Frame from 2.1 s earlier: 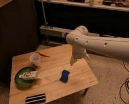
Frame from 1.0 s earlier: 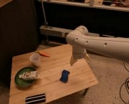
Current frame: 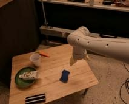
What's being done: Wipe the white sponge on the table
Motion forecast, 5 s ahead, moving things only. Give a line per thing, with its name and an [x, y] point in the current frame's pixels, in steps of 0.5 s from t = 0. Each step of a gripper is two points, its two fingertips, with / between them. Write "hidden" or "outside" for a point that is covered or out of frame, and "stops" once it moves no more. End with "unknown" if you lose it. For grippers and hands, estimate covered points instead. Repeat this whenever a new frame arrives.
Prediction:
blue sponge: [65, 76] [65, 76] [65, 76] [65, 76] [65, 76] [65, 76] [65, 76] [65, 76] [64, 75] [65, 74] [66, 74]
robot's right gripper: [72, 64]/[87, 60] [69, 69]/[83, 70] [62, 72]/[75, 73] [56, 74]/[70, 74] [56, 76]/[69, 76] [57, 76]/[70, 77] [58, 77]/[69, 78] [62, 77]/[68, 77] [61, 75]/[67, 75] [58, 74]/[64, 74] [62, 74]/[68, 74]

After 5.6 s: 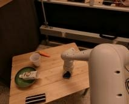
blue sponge: [67, 73] [74, 77] [73, 81] [63, 84] [59, 80] [61, 74] [67, 72] [71, 75] [75, 78] [74, 81] [64, 82]
robot's right gripper: [65, 74]/[70, 74] [72, 76]/[78, 76] [70, 82]/[76, 81] [57, 85]/[64, 84] [53, 83]/[59, 82] [57, 74]/[63, 73] [64, 73]/[69, 73] [64, 74]/[70, 73] [72, 77]/[78, 77] [72, 82]/[78, 82] [58, 84]/[65, 83]

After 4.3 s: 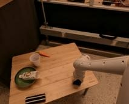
blue sponge: [78, 80] [68, 81] [58, 83] [56, 77] [59, 72] [62, 71] [68, 73] [74, 76] [71, 78] [66, 78] [60, 78]
robot's right gripper: [73, 80]/[79, 80] [65, 83]/[71, 83] [53, 84]/[59, 83] [52, 79]/[58, 78] [55, 73]/[60, 72] [59, 72]/[64, 72] [63, 73]/[69, 73] [72, 76]/[77, 76] [66, 81]/[72, 80] [56, 84]/[62, 83] [53, 81]/[59, 79]

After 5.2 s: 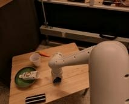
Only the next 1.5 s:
blue sponge: [58, 78] [61, 73] [63, 72] [66, 72]
robot's right gripper: [54, 79]/[59, 77] [58, 73]/[63, 73] [60, 73]/[66, 73] [63, 73]/[68, 72]

